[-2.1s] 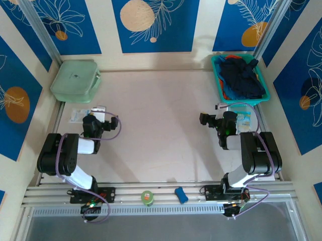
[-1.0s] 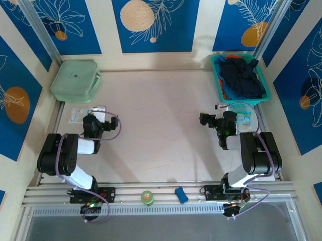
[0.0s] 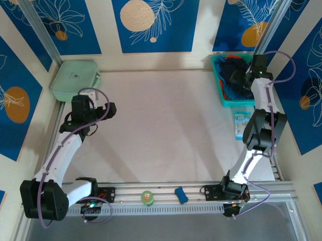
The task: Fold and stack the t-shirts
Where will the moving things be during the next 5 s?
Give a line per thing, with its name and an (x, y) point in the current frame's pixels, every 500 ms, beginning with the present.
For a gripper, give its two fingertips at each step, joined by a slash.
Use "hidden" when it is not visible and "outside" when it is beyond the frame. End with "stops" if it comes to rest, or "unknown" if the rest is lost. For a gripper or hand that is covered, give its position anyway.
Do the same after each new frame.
navy t-shirt: (242, 78) (236, 78) (231, 77) (217, 84) (168, 119) (156, 130) (153, 135) (150, 139) (150, 139) (151, 137) (154, 133)
robot's left gripper: (96, 109)/(113, 106) (103, 114)/(119, 112) (107, 109)/(124, 108) (107, 108)/(124, 107) (93, 106)/(112, 104) (91, 111)/(111, 109) (116, 136)/(132, 135) (123, 149)/(131, 148) (128, 146)/(128, 146) (125, 143)/(126, 143) (125, 133)/(126, 133)
robot's right gripper: (235, 79)/(248, 85) (231, 83)/(236, 85) (236, 73)/(236, 73) (211, 64)/(211, 64) (154, 101)/(154, 101) (147, 135)/(154, 132) (170, 127)/(181, 129) (157, 138)/(167, 137) (149, 138)/(161, 133) (155, 138)/(156, 138) (184, 101)/(184, 101)

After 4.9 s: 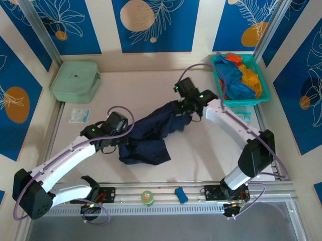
navy t-shirt: (153, 134) (156, 129) (158, 121) (157, 121) (157, 121) (158, 118) (159, 116) stops
robot's left gripper: (122, 136)/(123, 136) (132, 131)/(133, 131) (128, 136)/(139, 135) (118, 138)/(131, 137) (130, 123)/(140, 121) (138, 128)/(139, 128) (147, 145)/(155, 144) (152, 130)/(169, 132) (120, 121)/(137, 117) (132, 124)/(143, 120) (134, 122)/(134, 122)
robot's right gripper: (180, 109)/(180, 108) (181, 89)/(181, 89) (159, 74)/(165, 73) (170, 107)/(180, 107) (161, 145)/(170, 145) (167, 142)/(167, 142) (178, 117)/(178, 117) (180, 105)/(189, 106) (181, 134)/(192, 137) (178, 140)/(186, 142) (189, 134)/(189, 134)

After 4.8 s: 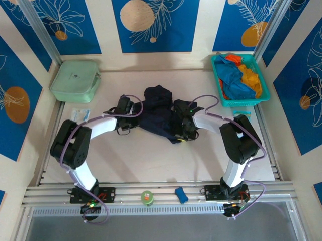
navy t-shirt: (160, 114) (161, 114) (162, 114) (163, 115) (161, 115) (157, 108) (156, 104) (158, 104) stops
robot's left gripper: (137, 123)/(137, 123) (130, 128)/(130, 128) (125, 123)/(135, 120) (145, 116)/(157, 116) (147, 112)/(148, 112) (129, 84)/(129, 84) (127, 85)/(129, 85) (109, 91)/(128, 91) (101, 107)/(121, 105) (100, 111)/(120, 108) (101, 112)/(121, 109)
robot's right gripper: (182, 138)/(182, 139) (198, 121)/(198, 121) (201, 101)/(202, 101) (202, 117)/(202, 117) (203, 119)/(203, 119) (207, 99)/(207, 99) (200, 92)/(200, 92) (187, 97)/(197, 99) (154, 121)/(164, 125) (149, 123)/(157, 129) (153, 121)/(154, 121)

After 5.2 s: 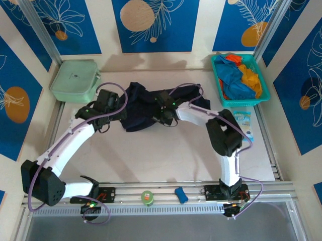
navy t-shirt: (159, 105) (167, 108) (172, 114) (172, 114) (172, 114) (172, 116) (170, 120) (167, 122) stops
robot's left gripper: (101, 113)/(120, 110) (104, 116)/(120, 113) (112, 115)/(129, 113) (120, 94)/(136, 91) (130, 98)/(130, 98) (128, 84)/(129, 84) (126, 131)/(141, 132) (131, 118)/(147, 117) (136, 122)/(148, 122) (133, 122)/(134, 122) (120, 135)/(120, 135)
robot's right gripper: (158, 119)/(158, 119) (189, 116)/(189, 116) (206, 131)/(207, 132) (207, 130)/(207, 130) (206, 129)/(207, 129) (206, 129)/(206, 129) (204, 129)/(204, 130) (203, 131)/(203, 131) (202, 131)/(203, 131) stops

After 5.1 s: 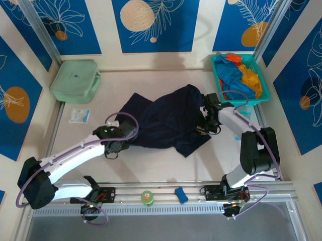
navy t-shirt: (165, 123) (162, 127) (163, 127) (165, 128) (167, 128) (166, 130) (165, 131) (165, 131) (164, 131) (164, 131) (162, 132)
robot's left gripper: (116, 144)/(116, 143) (104, 154)/(113, 150) (112, 146)/(127, 141) (112, 143)/(125, 139) (110, 142)/(111, 142) (103, 147)/(118, 140) (122, 107)/(136, 104) (131, 99)/(144, 99) (137, 101)/(137, 101) (137, 104)/(137, 104) (128, 93)/(128, 93)
robot's right gripper: (200, 130)/(201, 130) (210, 131)/(210, 132) (212, 132)/(212, 132) (215, 134)/(215, 134) (224, 134)/(224, 134) (221, 134)/(228, 138) (209, 112)/(219, 116) (203, 115)/(211, 118) (196, 94)/(207, 97) (195, 89)/(197, 90) (203, 92)/(203, 92)

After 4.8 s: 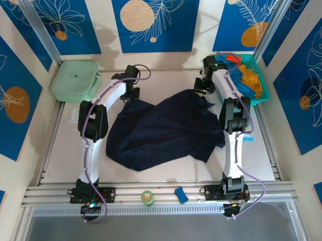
navy t-shirt: (163, 131) (160, 133) (159, 136) (159, 138) (159, 138) (160, 136) (164, 126) (166, 121) stops
robot's left gripper: (132, 98)/(132, 98) (124, 98)/(124, 98) (121, 105)/(121, 105) (121, 107)/(121, 107) (122, 107)/(122, 107) (122, 107)/(122, 107) (114, 102)/(114, 102) (106, 95)/(113, 93) (102, 90)/(118, 85) (109, 124)/(122, 120) (124, 150)/(135, 148)
robot's right gripper: (198, 93)/(198, 93) (200, 121)/(201, 121) (197, 149)/(199, 149) (203, 120)/(212, 124) (202, 120)/(208, 124) (203, 117)/(203, 117) (209, 71)/(209, 71) (201, 62)/(210, 62) (201, 81)/(211, 81) (192, 120)/(201, 120) (187, 135)/(194, 135)

